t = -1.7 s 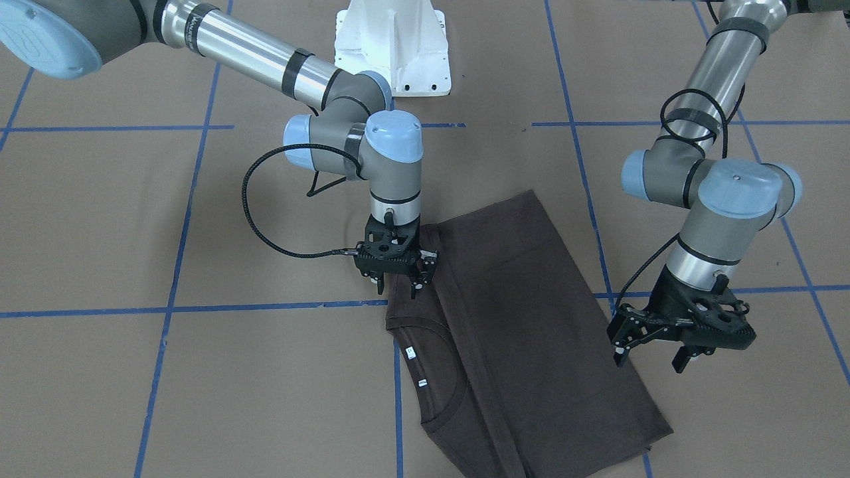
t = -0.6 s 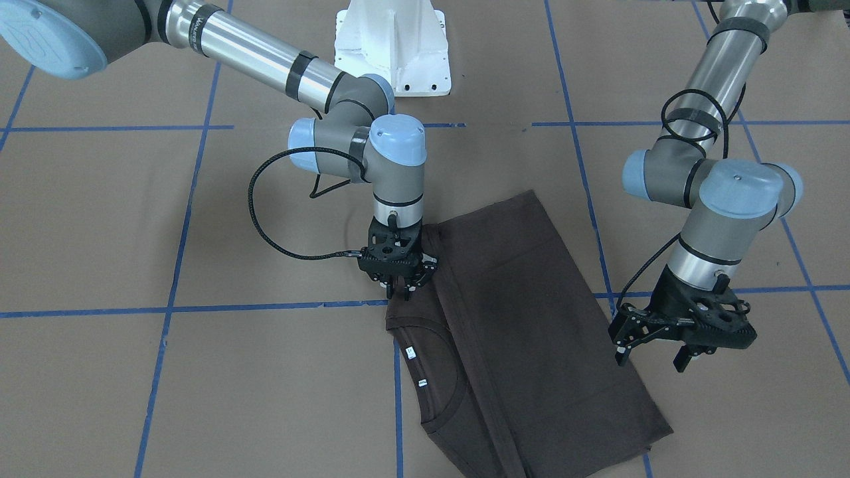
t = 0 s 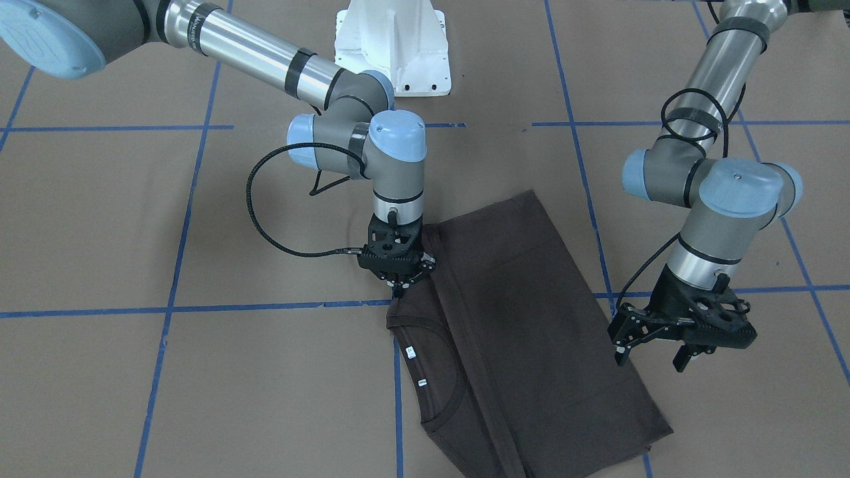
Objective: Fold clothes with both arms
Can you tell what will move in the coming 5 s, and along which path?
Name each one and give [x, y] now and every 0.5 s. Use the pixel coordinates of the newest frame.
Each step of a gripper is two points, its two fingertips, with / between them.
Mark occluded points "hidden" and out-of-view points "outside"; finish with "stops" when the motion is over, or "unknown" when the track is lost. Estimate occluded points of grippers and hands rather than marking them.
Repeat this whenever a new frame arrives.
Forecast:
dark brown t-shirt: [518, 348] [455, 304] [412, 273] [397, 262] stops
robot's right gripper: [399, 295]/[398, 294] [365, 237]/[365, 237] [321, 183]/[320, 183] [316, 176]/[306, 176] [358, 148]/[317, 155] [372, 145]/[332, 155] [374, 139]/[337, 149] [369, 144]/[344, 151] [365, 148]/[353, 152] [359, 149]/[359, 150] [347, 149]/[347, 149]

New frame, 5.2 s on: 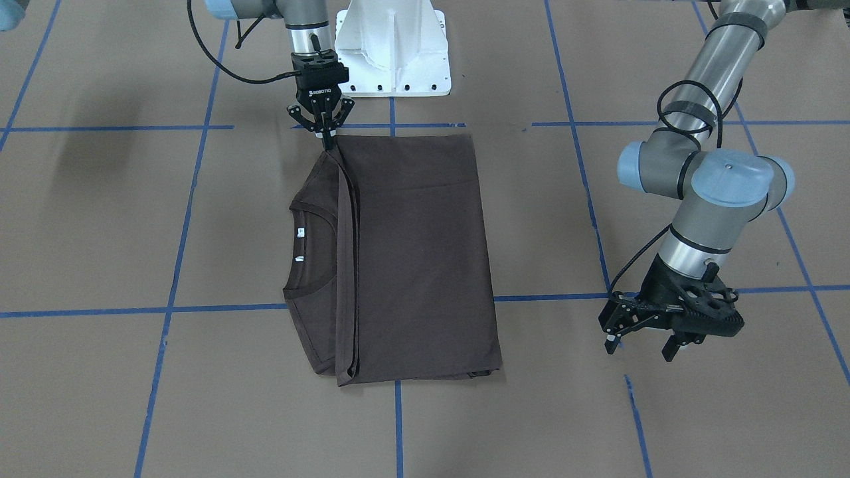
robot's left gripper: [662, 358]/[609, 350] [662, 358]/[609, 350] [657, 355]/[603, 347] [605, 291]/[558, 279] [535, 189]/[497, 179] [483, 149]/[464, 150] [461, 138]/[445, 139] [458, 135]/[442, 137] [460, 135]/[445, 137] [459, 135]/[443, 136] [453, 135]/[446, 136]
robot's right gripper: [330, 150]/[330, 150] [315, 149]/[314, 149] [333, 137]/[303, 142] [343, 127]/[300, 136] [340, 130]/[298, 138] [336, 134]/[295, 142] stops

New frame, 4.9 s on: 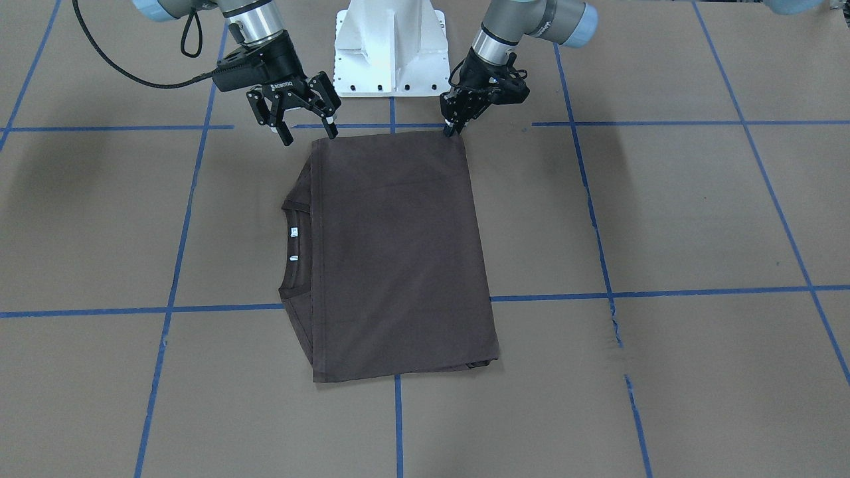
dark brown t-shirt: [390, 256] [390, 256] [390, 256] [390, 256] [390, 256] [390, 256] [389, 256] [390, 251] [390, 241] [392, 192] [394, 185]
robot's left gripper: [455, 135]/[444, 136] [449, 135]/[448, 135] [446, 133]/[445, 133] [443, 131]/[442, 131] [443, 131]/[442, 131] [442, 130]/[442, 130] [442, 130]/[442, 130] [442, 130]/[441, 130] [434, 108]/[434, 108] [436, 44]/[435, 44] [444, 61]/[443, 61]
robot's right gripper: [333, 139]/[292, 145] [333, 141]/[292, 147] [333, 155]/[294, 152] [336, 153]/[306, 146] [335, 155]/[307, 147] [334, 160]/[309, 152] [334, 162]/[313, 155] [328, 159]/[326, 158] [332, 145]/[330, 144] [326, 93]/[323, 92] [330, 112]/[327, 111]

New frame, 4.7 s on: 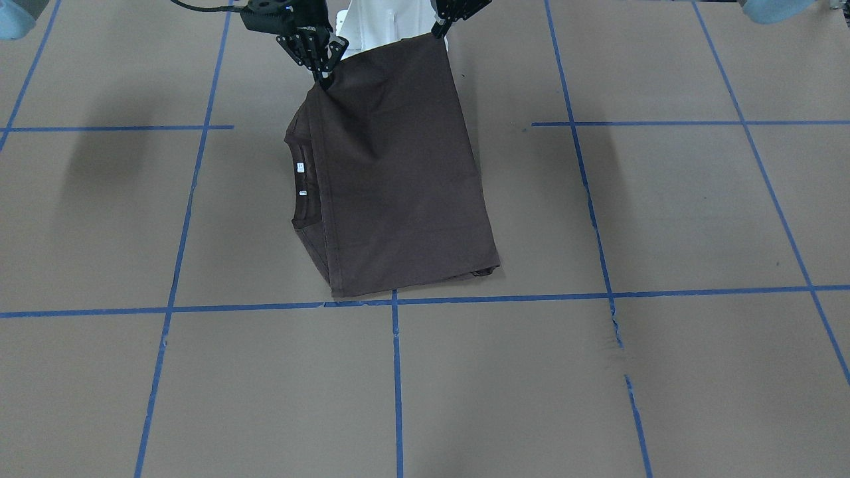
dark brown t-shirt: [393, 173] [394, 191] [395, 209] [396, 228] stops
robot's left gripper: [436, 40]/[436, 40] [451, 79]/[451, 78] [464, 141]/[463, 141] [477, 201]/[476, 202] [484, 227]/[484, 227] [488, 234]/[481, 235] [518, 232]/[475, 231] stops
robot's right gripper: [326, 90]/[323, 89] [335, 128]/[332, 128] [342, 178]/[340, 177] [351, 216]/[348, 215] [351, 245]/[349, 244] [358, 251]/[340, 246] [397, 228]/[351, 223] [410, 208]/[365, 209] [401, 233]/[356, 234] [389, 291]/[341, 288] [380, 339]/[326, 334]

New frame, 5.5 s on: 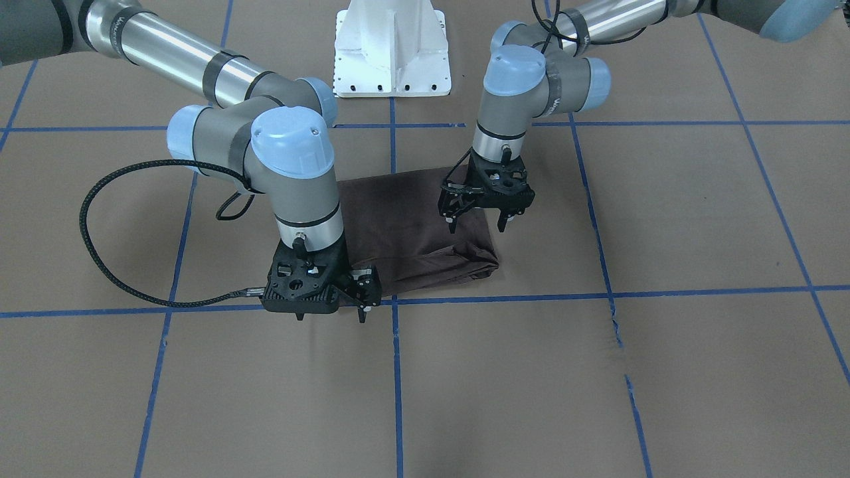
robot's left gripper: [499, 231]/[454, 231] [492, 240]/[447, 242] [527, 274]/[481, 279] [543, 293]/[495, 296] [522, 256]/[472, 252] [524, 257]/[478, 258] [530, 269]/[485, 271] [566, 286]/[518, 285] [602, 272]/[548, 265] [751, 203]/[687, 191] outside/[817, 132]
robot's right gripper: [362, 319]/[306, 317] [356, 315]/[300, 313] [355, 315]/[299, 313] [356, 314]/[300, 313] [305, 294]/[247, 297] [263, 267]/[202, 273] [259, 266]/[197, 271] [256, 267]/[194, 272] [228, 273]/[165, 279] [25, 262]/outside outside

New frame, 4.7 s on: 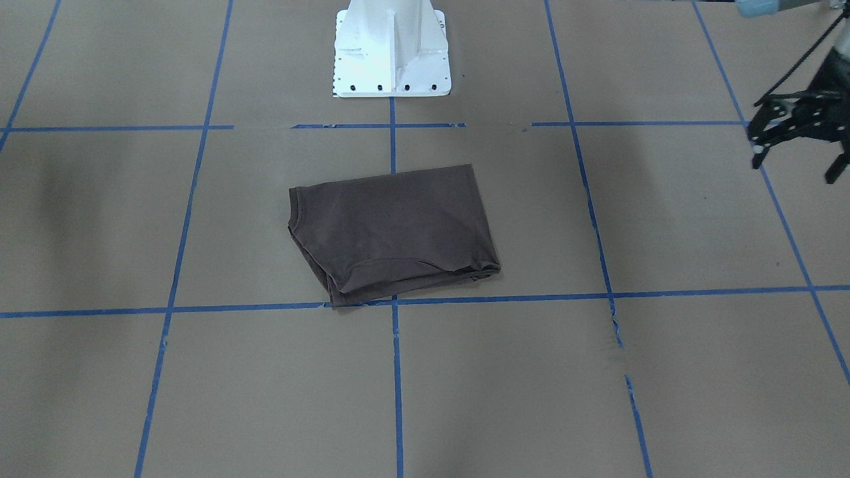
robot's left gripper: [819, 182]/[751, 169] outside/[827, 124] outside/[836, 111] outside/[837, 117] outside/[836, 118] outside/[838, 120] outside/[836, 114] outside/[836, 112] outside/[837, 113] outside/[841, 113] outside/[845, 114]

